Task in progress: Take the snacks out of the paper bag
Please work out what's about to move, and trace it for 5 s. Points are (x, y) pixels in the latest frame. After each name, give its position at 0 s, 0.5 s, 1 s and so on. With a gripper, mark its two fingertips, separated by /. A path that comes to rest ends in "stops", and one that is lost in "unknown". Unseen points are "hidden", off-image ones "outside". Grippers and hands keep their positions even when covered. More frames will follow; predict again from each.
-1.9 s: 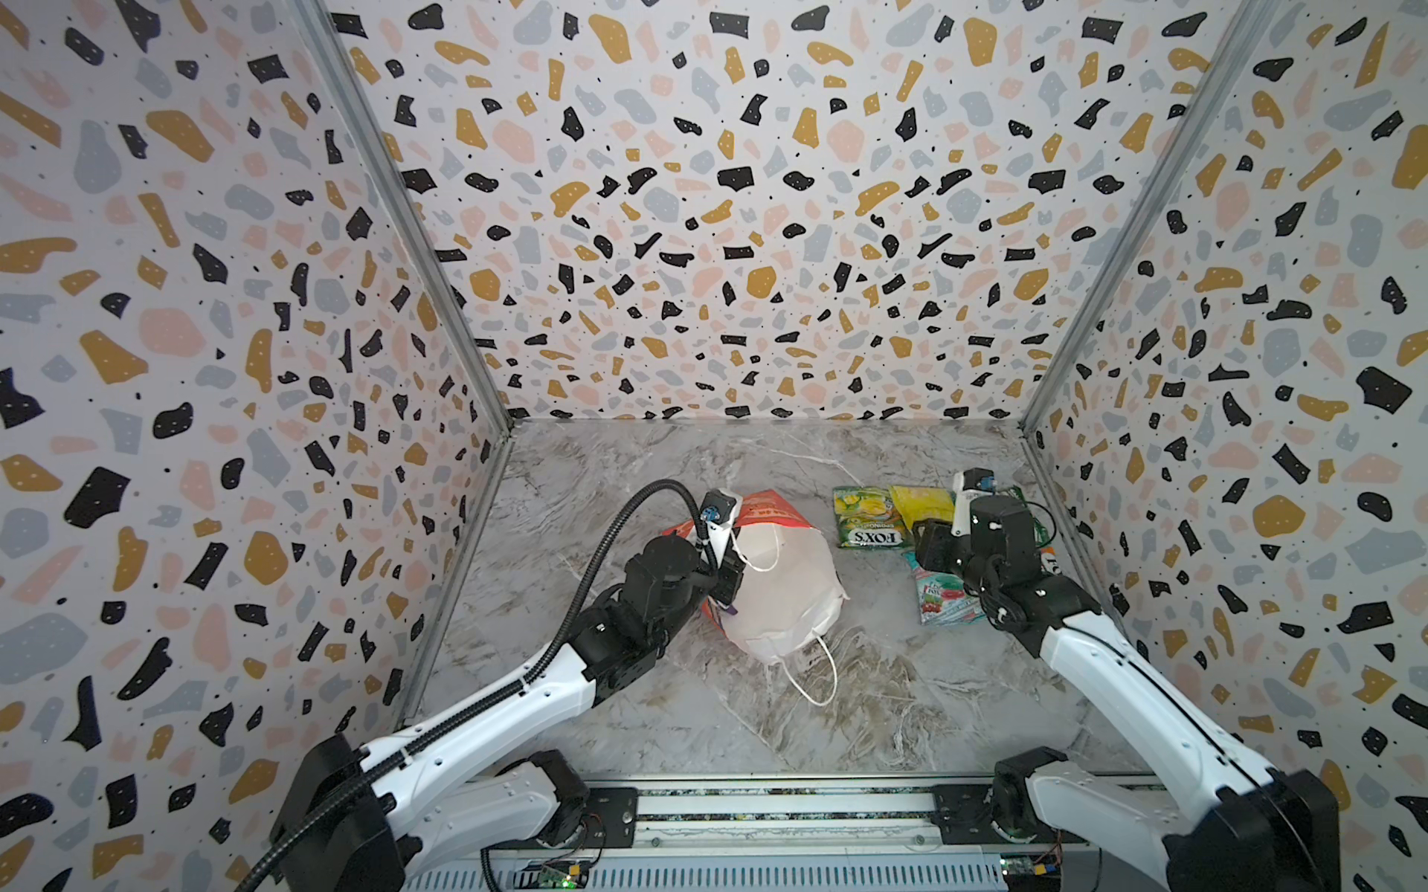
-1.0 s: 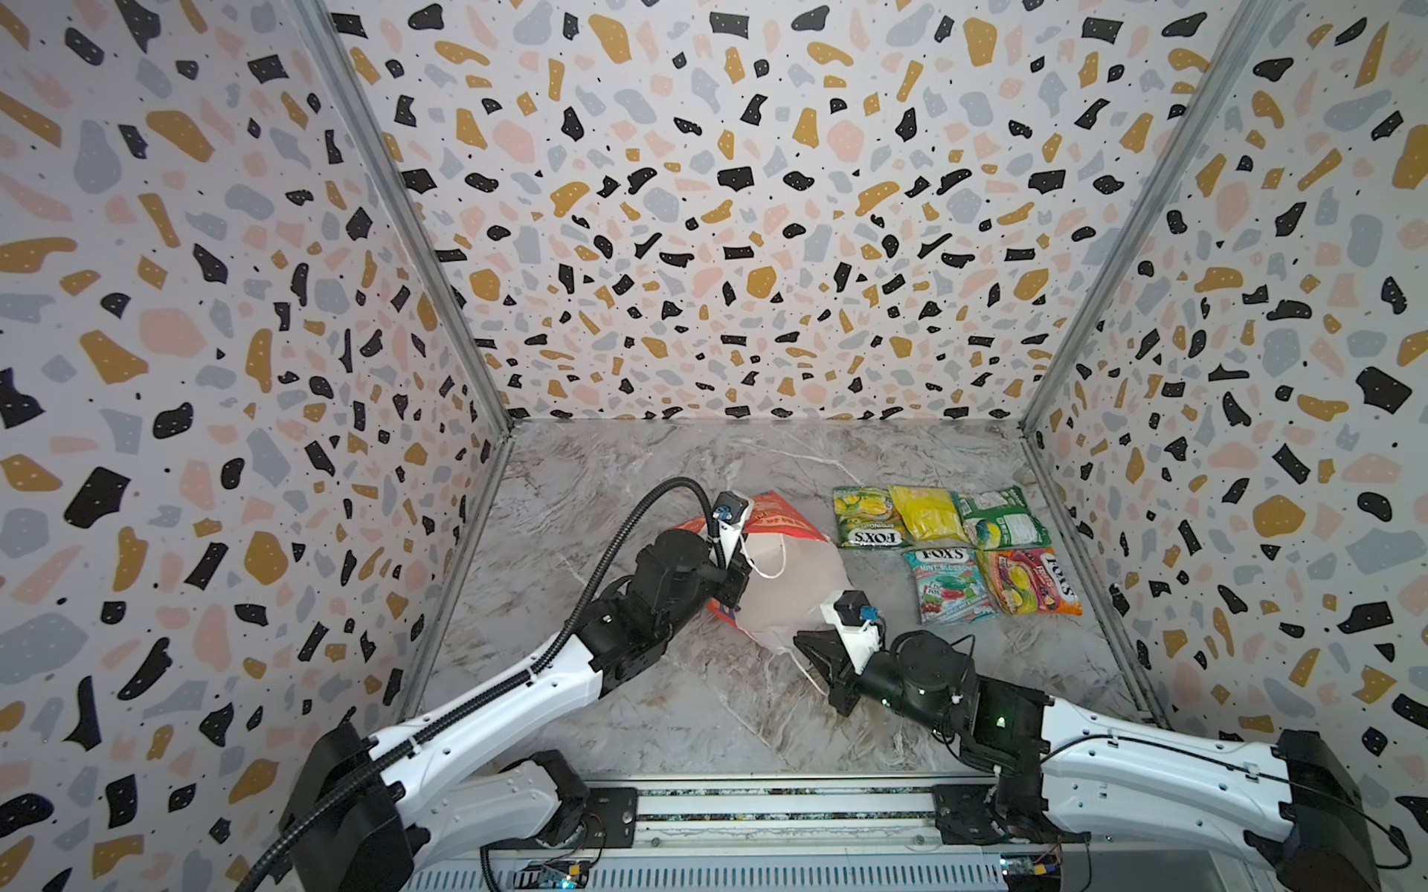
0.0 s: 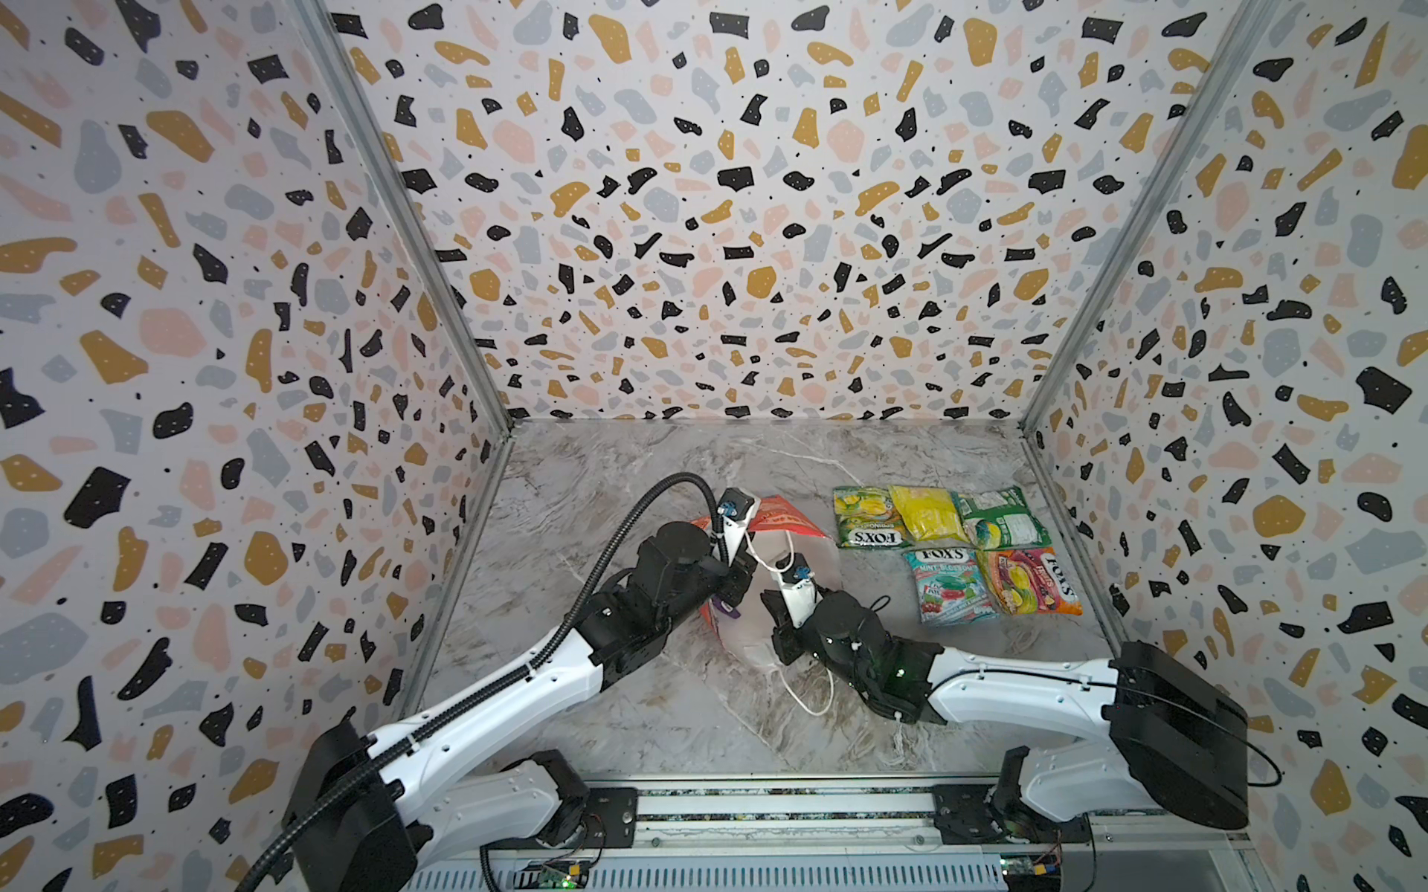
red and white paper bag: (765, 580) (765, 580) (765, 580) (765, 580) (762, 578) (759, 570) (756, 556) (743, 524) (746, 504) (754, 517) (752, 502)
purple Fox's candy packet: (725, 598) hidden hidden hidden hidden (744, 595) (756, 578) (783, 537) (867, 465) (927, 468) (888, 543)
left gripper: (747, 542)/(754, 546) (747, 542)/(754, 546) (747, 543)/(754, 548) (746, 544)/(753, 548) (739, 541)/(746, 545) (733, 531)/(740, 535) (731, 515)/(737, 519) (716, 491)/(723, 495) (718, 461)/(725, 466) (714, 473)/(721, 478) (699, 478)/(705, 485)
right gripper: (761, 595)/(772, 622) (730, 611)/(743, 631) (720, 601)/(733, 625) (719, 598)/(732, 617) (725, 599)/(734, 609) (741, 604)/(747, 610) (757, 596)/(762, 603) (781, 562)/(785, 569) (858, 481)/(862, 488) (919, 472)/(923, 481) (885, 539)/(890, 548)

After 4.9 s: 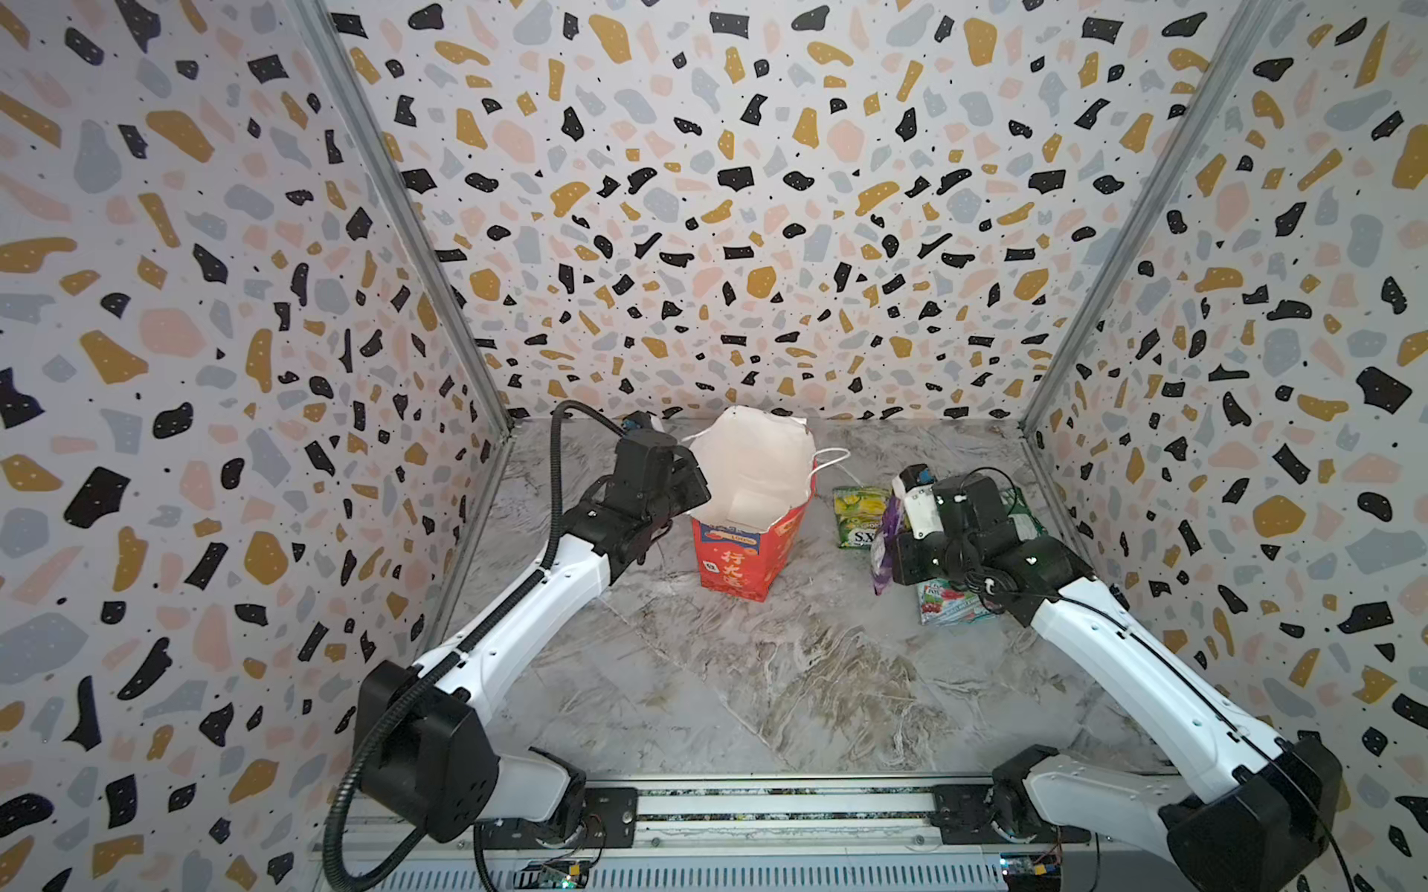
purple Fox's candy packet: (890, 542) (874, 551) (868, 559) (870, 568) (870, 571) (864, 581) stops
left gripper: (698, 477)/(705, 484) (700, 481)/(707, 489) (686, 461)/(695, 486) (645, 507)/(659, 534) (643, 523)/(658, 552) (645, 524)/(660, 553) stops
right gripper: (888, 537)/(892, 546) (868, 547)/(872, 556) (857, 553)/(862, 562) (865, 557)/(870, 568) (862, 564)/(866, 579) (851, 585)/(847, 605) (852, 582)/(848, 601) (854, 578)/(852, 598) (836, 574)/(835, 599) (826, 575)/(822, 603) (826, 565)/(822, 592)

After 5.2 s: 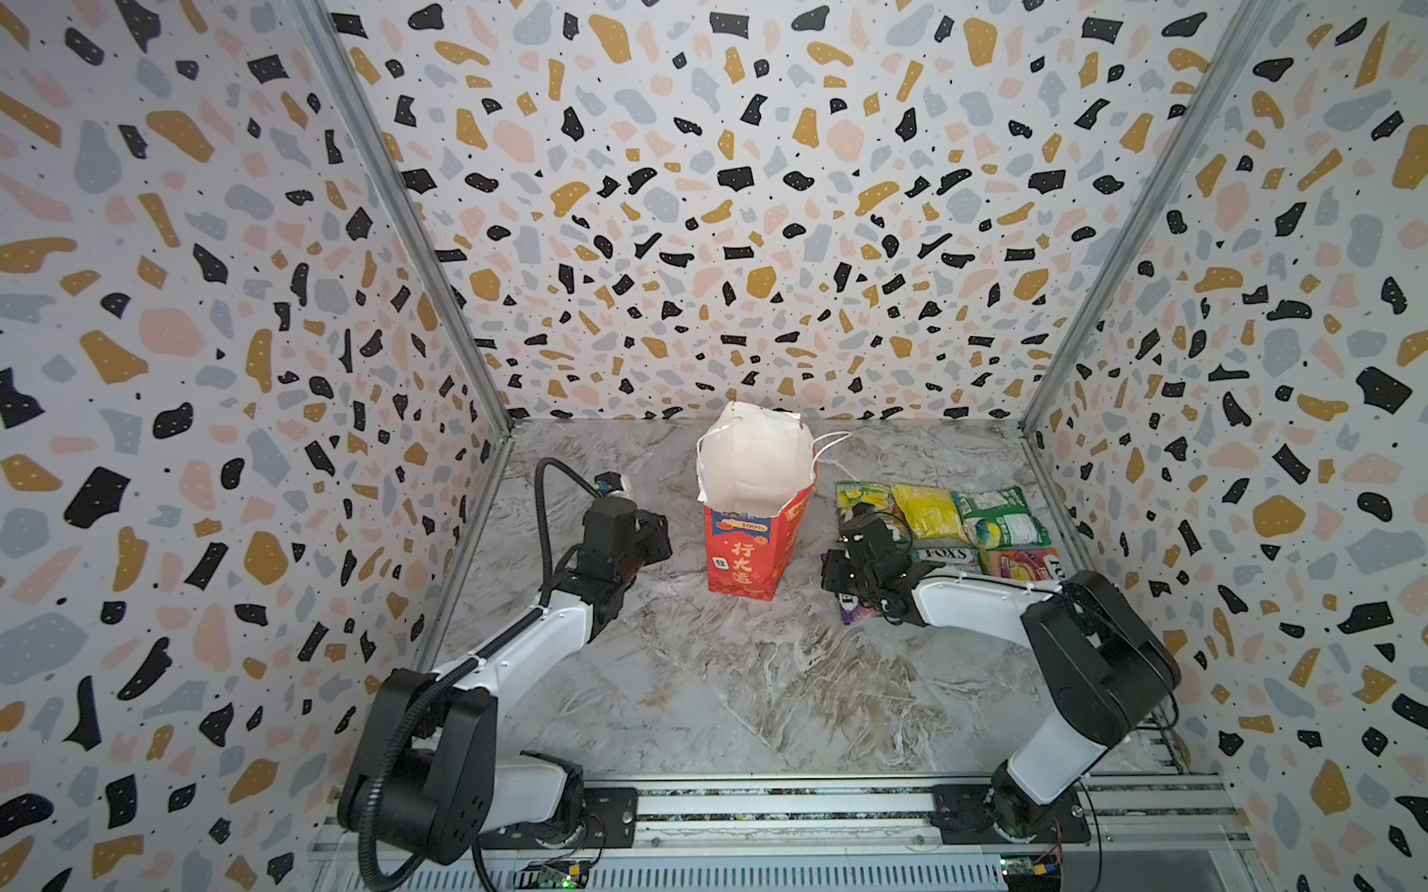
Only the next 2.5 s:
left gripper: (654, 522)/(672, 553) (553, 517)/(607, 520) (549, 551)/(585, 553) (555, 553)/(597, 554) (563, 554)/(611, 558) (564, 551)/(614, 555)
right gripper: (828, 560)/(823, 586) (901, 515)/(899, 557) (935, 555)/(977, 549) (940, 559)/(987, 552) (941, 552)/(990, 548) (937, 542)/(986, 540)

